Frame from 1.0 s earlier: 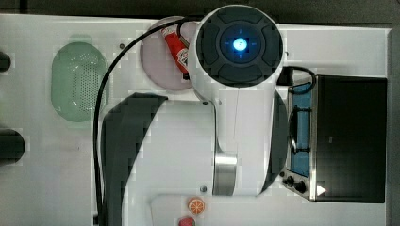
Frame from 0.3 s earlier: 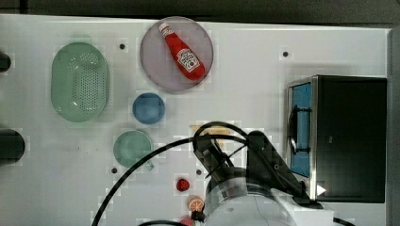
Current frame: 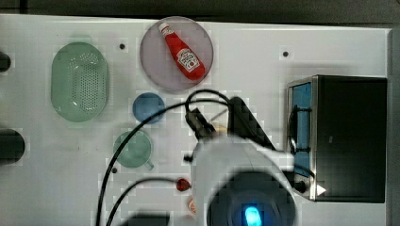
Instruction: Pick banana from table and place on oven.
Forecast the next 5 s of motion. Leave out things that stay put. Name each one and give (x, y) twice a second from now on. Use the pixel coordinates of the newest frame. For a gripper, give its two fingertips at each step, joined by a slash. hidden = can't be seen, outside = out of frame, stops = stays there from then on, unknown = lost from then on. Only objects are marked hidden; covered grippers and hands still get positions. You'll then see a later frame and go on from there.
peeled toy banana: (212, 133) (212, 133) (212, 133) (212, 133) (212, 133) hidden (230, 101) (279, 115) (310, 129) (340, 142) (346, 145)
robot gripper: (205, 165)/(242, 167) (201, 136)/(233, 138) (201, 131)/(228, 135) (204, 132)/(222, 135) (206, 129)/(219, 131) (209, 120)/(222, 123) (224, 101)/(240, 105) (274, 112)/(290, 119) (304, 126)/(321, 131) (334, 140)/(351, 143) (340, 144)/(357, 145)

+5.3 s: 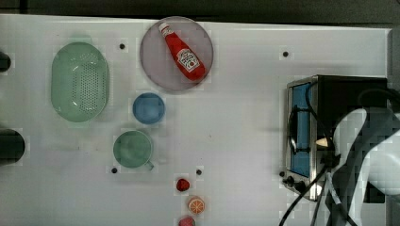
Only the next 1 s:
robot gripper: (338, 143)/(355, 144) (263, 102)/(294, 104) (219, 77)/(258, 79)

